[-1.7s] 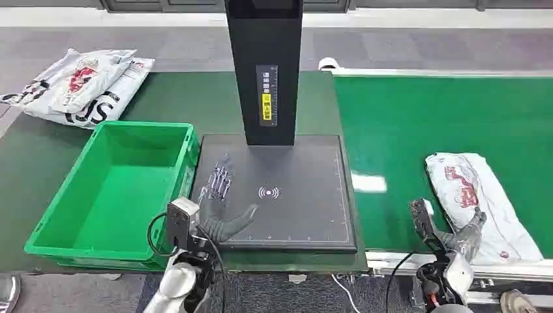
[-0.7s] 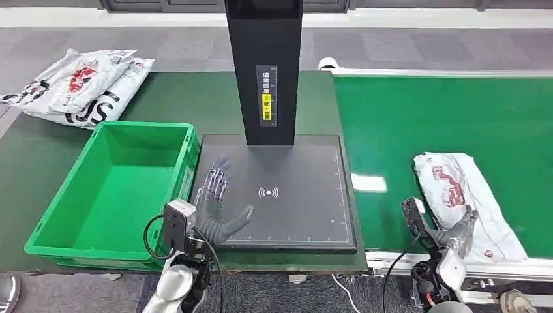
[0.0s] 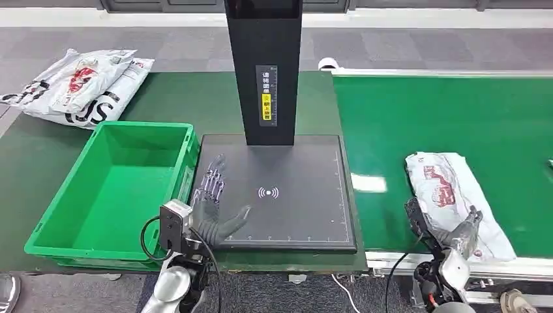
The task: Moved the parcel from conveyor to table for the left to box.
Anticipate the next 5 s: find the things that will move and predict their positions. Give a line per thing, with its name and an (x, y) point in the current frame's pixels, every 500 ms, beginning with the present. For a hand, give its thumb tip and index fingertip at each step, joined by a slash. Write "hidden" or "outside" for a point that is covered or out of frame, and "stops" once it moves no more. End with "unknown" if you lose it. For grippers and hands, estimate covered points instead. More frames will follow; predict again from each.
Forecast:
white parcel with bright red print: (456, 207) (451, 207) (445, 207) (437, 207) (428, 207) (416, 210) (397, 164) (377, 153) (320, 162) (258, 197) (252, 201)
white parcel with faded red print: (551, 163) (550, 167) (548, 170) (545, 174) (543, 178) (542, 182) (540, 187) (538, 190) (536, 193) (535, 198) (534, 202)
left robot hand: (250, 207)/(223, 154) (249, 206)/(222, 153) (248, 205)/(221, 153) (247, 205)/(220, 153) (246, 205)/(219, 153) (244, 204)/(215, 152) (244, 204)/(214, 152) (245, 201)/(215, 149) (243, 188)/(212, 140) (231, 178)/(194, 134) (228, 177)/(192, 132)
right robot hand: (427, 224)/(473, 207) (432, 233)/(476, 216) (437, 242)/(479, 226) (439, 240)/(465, 227) (441, 237)/(449, 229) (438, 232)/(444, 225) (441, 153)/(441, 144) (425, 129)/(423, 120) (354, 128)/(349, 120) (280, 162)/(274, 155) (272, 169)/(266, 163)

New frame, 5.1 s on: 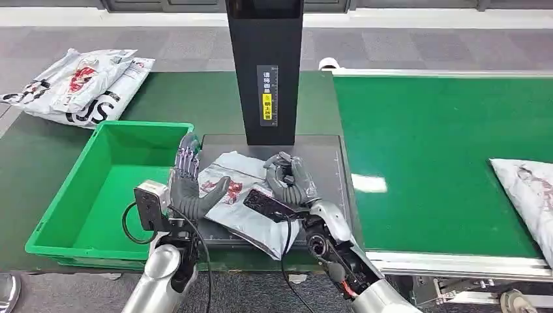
white parcel with bright red print: (251, 201) (251, 208) (252, 208) (252, 209) (252, 209) (250, 208) (249, 208) (244, 211) (238, 214) (211, 198) (153, 154)
white parcel with faded red print: (534, 203) (532, 208) (529, 212) (525, 215) (519, 215) (514, 215) (508, 214) (504, 214) (500, 214) (496, 214) (492, 214)
left robot hand: (228, 177)/(192, 132) (223, 180)/(188, 133) (242, 196)/(216, 146) (262, 211)/(246, 158) (284, 214)/(275, 166) (281, 206)/(272, 172) (278, 197)/(270, 178) (269, 196)/(261, 179) (260, 196)/(253, 180) (222, 175)/(215, 161) (142, 126)/(132, 113)
right robot hand: (271, 170)/(265, 163) (266, 177)/(288, 133) (323, 171)/(369, 128) (368, 166)/(435, 124) (370, 163)/(437, 122) (372, 160)/(440, 119) (373, 157)/(443, 116) (375, 157)/(446, 116) (377, 157)/(449, 116) (382, 161)/(455, 120) (392, 171)/(468, 131)

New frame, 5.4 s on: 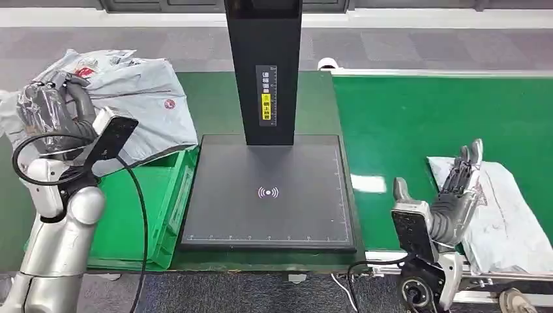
white parcel with bright red print: (105, 118) (82, 147) (99, 182) (94, 189) (94, 194) stops
white parcel with faded red print: (489, 214) (484, 213) (477, 213) (471, 213) (465, 213) (458, 213) (450, 212) (443, 212) (436, 212) (429, 212) (422, 212)
white parcel with crumpled corner: hidden hidden hidden hidden hidden hidden (549, 165) (548, 172) (547, 178) (545, 182) (543, 187)
left robot hand: (78, 86)/(66, 74) (64, 113)/(59, 103) (87, 144)/(66, 122) (132, 154)/(104, 113) (209, 164)/(172, 112) (245, 171)/(211, 113) (255, 175)/(222, 118) (259, 179)/(226, 121) (258, 181)/(225, 122) (254, 181)/(220, 122) (250, 182)/(215, 122)
right robot hand: (399, 178)/(478, 139) (401, 178)/(481, 138) (397, 178)/(476, 137) (396, 170)/(476, 130) (403, 175)/(481, 144) (421, 189)/(497, 168) (425, 206)/(494, 192) (427, 225)/(484, 211) (428, 237)/(470, 221) (429, 234)/(451, 222) (427, 230)/(442, 220)

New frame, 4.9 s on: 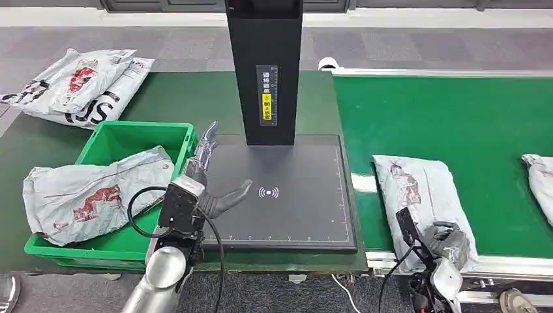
white parcel with faded red print: (423, 212) (416, 212) (410, 211) (405, 211) (409, 207) (419, 198) (418, 184) (368, 160) (311, 165) (279, 182) (282, 194)
white parcel with crumpled corner: (543, 186) (542, 190) (539, 195) (538, 199) (535, 202) (532, 204) (528, 206) (523, 208) (518, 208) (514, 208) (509, 208)
left robot hand: (251, 182)/(216, 122) (250, 183)/(213, 123) (249, 183)/(213, 122) (248, 182)/(212, 122) (247, 181)/(211, 122) (245, 180)/(208, 121) (244, 178)/(206, 118) (243, 169)/(203, 110) (237, 164)/(194, 105) (228, 157)/(182, 102) (220, 157)/(172, 105)
right robot hand: (429, 232)/(435, 223) (419, 221)/(472, 208) (420, 228)/(473, 213) (420, 238)/(458, 227) (425, 223)/(451, 217) (437, 189)/(460, 182) (440, 155)/(460, 147) (395, 125)/(414, 112) (320, 128)/(333, 103) (287, 154)/(304, 96) (293, 152)/(315, 98)

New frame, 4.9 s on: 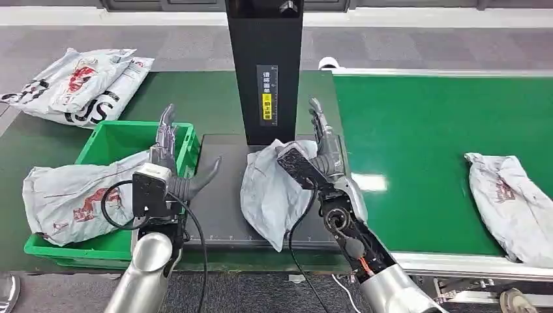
white parcel with faded red print: (280, 190) (292, 211) (292, 211) (292, 211) (292, 211) (291, 212) (291, 213) (292, 213) (259, 176) (214, 138) (143, 141)
white parcel with crumpled corner: (510, 208) (505, 208) (501, 208) (498, 208) (496, 208) (491, 208) (484, 208) (477, 208) (470, 207) (462, 207) (455, 207)
left robot hand: (220, 156)/(172, 105) (217, 159)/(170, 106) (234, 177)/(199, 123) (282, 204)/(269, 146) (321, 220)/(317, 163) (324, 226)/(320, 174) (318, 220)/(314, 182) (311, 202)/(305, 188) (264, 146)/(260, 133) (202, 95)/(192, 81) (123, 88)/(112, 75)
right robot hand: (294, 154)/(314, 99) (288, 146)/(321, 94) (358, 148)/(430, 94) (398, 158)/(486, 107) (401, 154)/(489, 105) (398, 153)/(487, 105) (397, 151)/(486, 104) (399, 151)/(490, 104) (412, 162)/(507, 118) (422, 174)/(518, 131) (420, 182)/(509, 140)

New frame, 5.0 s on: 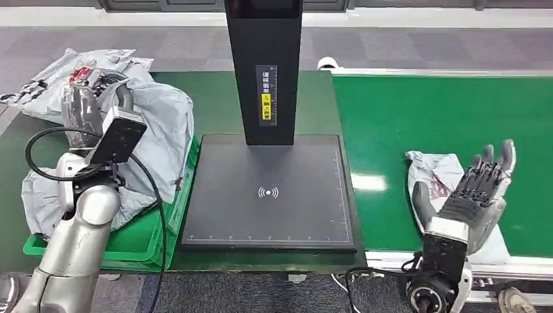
white parcel with faded red print: (143, 141) (91, 190) (95, 193) (99, 196) (104, 199) stops
white parcel with crumpled corner: (455, 207) (448, 206) (442, 206) (435, 206) (428, 206) (421, 206) (414, 205) (407, 205) (400, 205) (395, 205) (390, 205)
left robot hand: (123, 88)/(112, 75) (67, 154)/(60, 139) (113, 165)/(99, 137) (160, 176)/(138, 135) (206, 187)/(177, 132) (208, 185)/(181, 127) (242, 184)/(216, 124) (253, 186)/(226, 128) stops
right robot hand: (420, 182)/(509, 140) (406, 187)/(484, 144) (402, 184)/(476, 144) (397, 182)/(467, 143) (393, 180)/(459, 142) (391, 178)/(456, 140) (399, 186)/(462, 164) (412, 210)/(473, 198) (419, 226)/(467, 215) (420, 236)/(450, 219) (423, 232)/(429, 224)

